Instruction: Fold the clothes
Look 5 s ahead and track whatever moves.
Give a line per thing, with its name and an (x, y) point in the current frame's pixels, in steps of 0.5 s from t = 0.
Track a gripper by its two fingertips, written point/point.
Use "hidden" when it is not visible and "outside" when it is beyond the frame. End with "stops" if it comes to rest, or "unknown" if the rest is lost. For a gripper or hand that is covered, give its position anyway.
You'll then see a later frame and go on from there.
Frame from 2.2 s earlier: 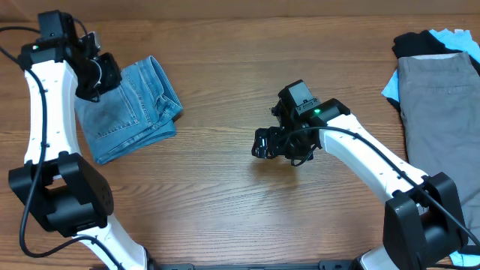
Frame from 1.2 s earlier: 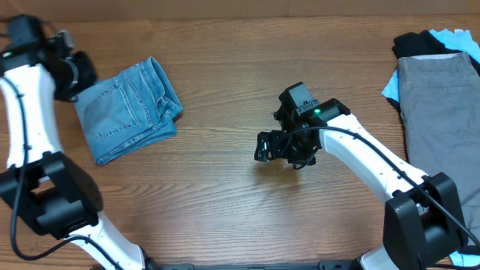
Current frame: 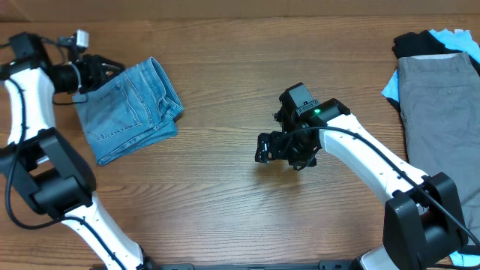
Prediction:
folded blue jeans: (129, 110) (129, 110) (129, 110) (129, 110) (129, 110) (129, 110) (128, 107) (90, 117) (64, 122) (91, 103) (95, 96)
robot's left gripper: (121, 70)/(126, 66) (150, 82)/(160, 72) (128, 62)/(135, 53) (46, 107)/(67, 84) (79, 141)/(95, 118) (80, 142)/(98, 123) (98, 125)/(99, 124) (75, 129)/(75, 128) (37, 168)/(36, 166) (88, 140)/(88, 138) (81, 132)/(80, 130)

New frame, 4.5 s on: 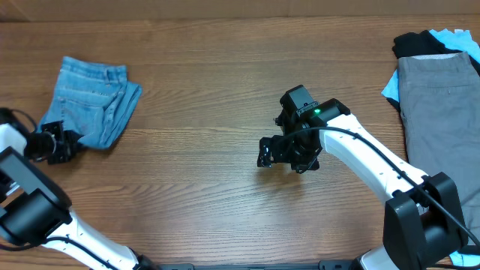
folded blue jeans: (91, 103) (95, 96) (54, 110) (59, 94) (61, 80) (64, 66) (66, 59) stops
robot's left gripper: (88, 140)/(88, 138) (81, 132)/(80, 130) (47, 156)/(44, 151) (82, 123)/(81, 116) (63, 114)/(64, 108) (76, 94)/(79, 85) (71, 96)/(82, 70) (54, 105)/(66, 73) (46, 74)/(69, 44) (86, 121)/(126, 109) (123, 155)/(155, 145)
robot's right gripper: (259, 165)/(292, 167) (260, 168)/(293, 170) (260, 167)/(293, 169) (261, 170)/(295, 172) (262, 171)/(295, 173) (265, 177)/(299, 179) (265, 177)/(299, 180) (263, 171)/(298, 173) (312, 139)/(358, 140) (393, 200)/(435, 212) (391, 182)/(431, 201)

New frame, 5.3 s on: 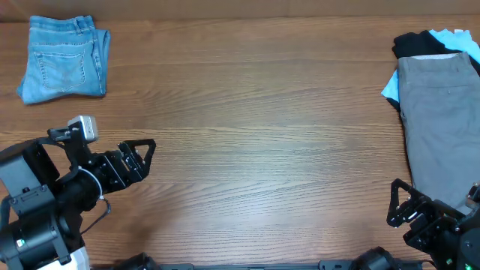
robot's left gripper: (122, 153)/(152, 142) (94, 163)/(130, 144) (92, 164)/(128, 144) (94, 164)/(129, 143) (96, 164)/(130, 143) (96, 164)/(130, 143) (96, 164)/(130, 143) (96, 164)/(130, 143) (95, 164)/(130, 143) (112, 158)/(153, 150) (126, 171)/(168, 171)
robot's right gripper: (394, 181)/(434, 202) (395, 181)/(435, 202) (385, 147)/(421, 166) (332, 151)/(369, 145) (342, 149)/(382, 142) (341, 150)/(381, 145) (337, 155)/(375, 150) stops

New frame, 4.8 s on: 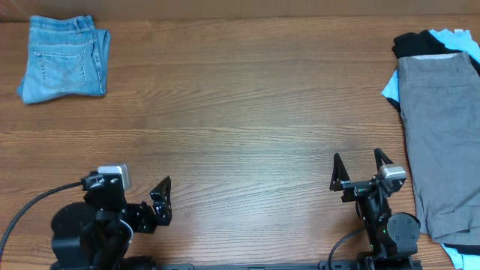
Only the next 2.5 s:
robot's left gripper: (124, 178)/(167, 177) (136, 156)/(177, 162) (135, 154)/(173, 157) (130, 160)/(167, 157) stops

